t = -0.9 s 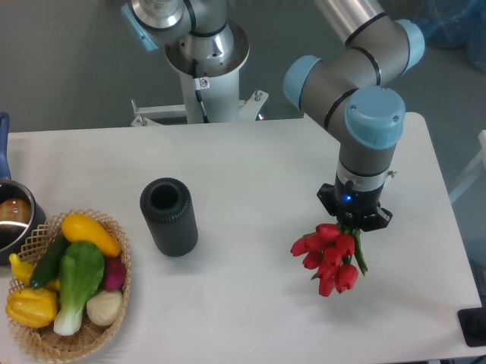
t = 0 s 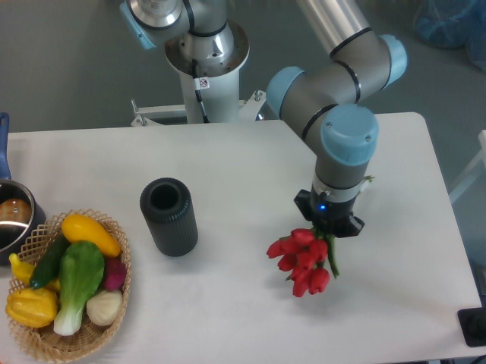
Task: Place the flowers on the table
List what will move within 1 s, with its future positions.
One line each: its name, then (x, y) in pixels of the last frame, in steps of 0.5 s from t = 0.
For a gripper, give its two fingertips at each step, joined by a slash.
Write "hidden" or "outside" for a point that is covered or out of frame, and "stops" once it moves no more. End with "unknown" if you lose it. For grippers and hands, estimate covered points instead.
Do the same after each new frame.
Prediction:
bouquet of red tulips: (314, 246) (287, 259) (272, 256)
black two-finger gripper: (320, 231)/(330, 236) (289, 235)/(308, 246) (293, 227)/(336, 250)

